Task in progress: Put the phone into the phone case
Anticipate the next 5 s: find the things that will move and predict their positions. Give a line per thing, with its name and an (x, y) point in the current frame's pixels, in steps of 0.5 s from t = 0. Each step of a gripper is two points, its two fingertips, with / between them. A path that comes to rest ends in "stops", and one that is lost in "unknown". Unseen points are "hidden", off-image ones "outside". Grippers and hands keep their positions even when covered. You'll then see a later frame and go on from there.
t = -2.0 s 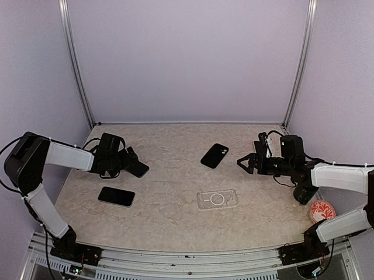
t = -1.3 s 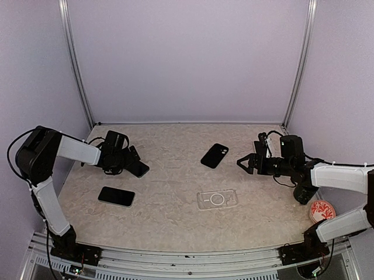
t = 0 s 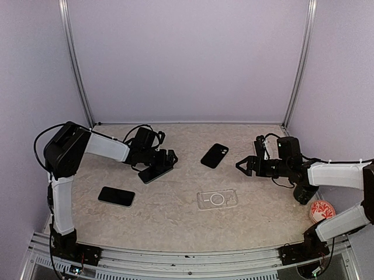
black phone: (156, 171) (156, 171) (156, 171) (156, 171) (158, 173) (166, 179) (168, 182) stops
robot's left gripper: (159, 160)/(177, 160) (151, 160)/(168, 168) (150, 165)/(165, 177) (149, 165)/(164, 176) (154, 166)/(165, 176) (163, 172)/(173, 182) (170, 171)/(179, 180) (163, 168)/(175, 181) (163, 173)/(174, 187) (165, 175)/(174, 188) (165, 176)/(174, 187)
robot's right gripper: (237, 165)/(251, 167) (237, 165)/(251, 167) (237, 165)/(251, 167) (236, 165)/(250, 167) (236, 165)/(250, 167) (233, 166)/(247, 168) (228, 162)/(240, 166) (224, 164)/(236, 168) stops

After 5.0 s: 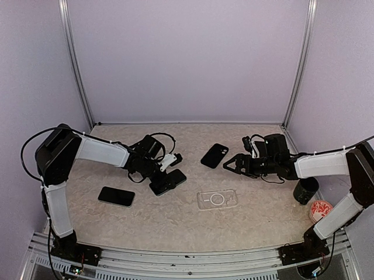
black phone: (168, 182) (171, 183) (172, 183) (172, 183) (172, 186) (182, 187) (189, 193) (191, 193) (193, 194) stops
robot's left gripper: (166, 176)/(174, 187) (169, 176)/(178, 188) (169, 176)/(178, 189) (170, 177)/(178, 189) (169, 179)/(178, 191) (180, 179)/(188, 192) (188, 185)/(195, 200) (191, 184)/(198, 200) (192, 185)/(199, 201) (192, 184)/(199, 200) (187, 168)/(200, 188)
robot's right gripper: (224, 166)/(236, 170) (223, 167)/(236, 171) (223, 168)/(235, 172) (223, 167)/(235, 172) (221, 168)/(232, 174) (216, 171)/(226, 177) (208, 175)/(216, 181) (200, 182)/(206, 187) (200, 183)/(202, 186) stops

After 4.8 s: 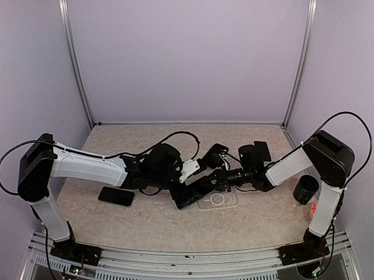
black phone: (193, 192) (196, 188) (198, 181) (203, 171) (205, 167) (206, 166) (207, 167) (206, 170) (204, 173) (204, 181) (207, 184)
robot's left gripper: (190, 176)/(200, 197) (180, 160)/(196, 177) (167, 149)/(180, 152) (179, 159)/(186, 157) (194, 168)/(198, 165) (200, 167)/(202, 165) (201, 167)/(201, 166) (200, 170)/(201, 170) (199, 173)/(199, 173) (200, 181)/(201, 181) (203, 183)/(204, 182)
robot's right gripper: (200, 184)/(201, 185) (202, 179)/(202, 180) (206, 172)/(207, 172) (215, 160)/(215, 160) (215, 157)/(216, 157) (217, 159)/(217, 159) (218, 158)/(218, 158) (218, 158)/(224, 160) (232, 153)/(245, 157) (234, 162)/(249, 164) (232, 174)/(247, 176)

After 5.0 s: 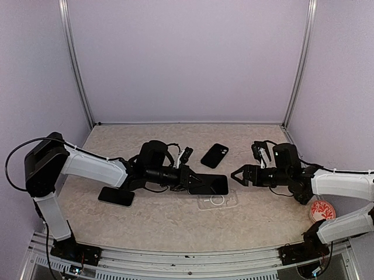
black phone: (207, 184) (211, 188) (214, 191) (215, 192) (217, 194) stops
robot's left gripper: (204, 183)/(205, 183) (207, 190)/(208, 189) (210, 191)/(211, 191) (212, 192)/(214, 191) (212, 193)/(214, 192) (213, 194)/(214, 193) (214, 195)/(215, 194) stops
robot's right gripper: (232, 175)/(247, 177) (232, 179)/(246, 180) (231, 182)/(245, 183) (230, 187)/(242, 189) (229, 188)/(239, 190) (228, 191)/(239, 193) (225, 195)/(236, 197) (223, 194)/(234, 196) stops

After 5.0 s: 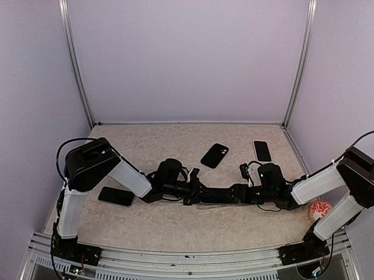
robot's right gripper: (222, 194)/(234, 196) (221, 195)/(232, 196) (220, 194)/(232, 196) (220, 195)/(232, 195) (227, 183)/(238, 185) (226, 188)/(237, 190) (225, 188)/(234, 190) (224, 191)/(228, 194) stops

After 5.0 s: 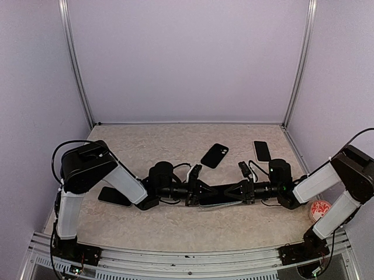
black phone: (220, 195) (220, 193) (223, 190) (224, 192) (226, 190) (226, 188) (227, 189) (226, 190) (227, 191) (227, 190) (228, 185)
clear phone case: (220, 198) (220, 196) (223, 193) (224, 194) (226, 192) (226, 190) (227, 190) (226, 191) (227, 191) (227, 190) (228, 186)
robot's left gripper: (215, 196)/(217, 193) (215, 195)/(218, 190) (208, 188)/(211, 182) (197, 184)/(200, 178) (196, 186)/(200, 180) (208, 187)/(210, 182) (210, 187)/(211, 186) (211, 188)/(211, 187) (211, 188)/(212, 187) (210, 190)/(212, 187) (210, 191)/(213, 187)
robot's right gripper: (225, 193)/(226, 195) (226, 192)/(226, 193) (228, 188)/(228, 189) (230, 189)/(230, 190) (232, 187)/(232, 188) (233, 186)/(232, 186) (233, 186)/(233, 187) (233, 187)/(233, 188) (233, 188)/(233, 189) (233, 188)/(233, 188) (234, 180)/(234, 181)

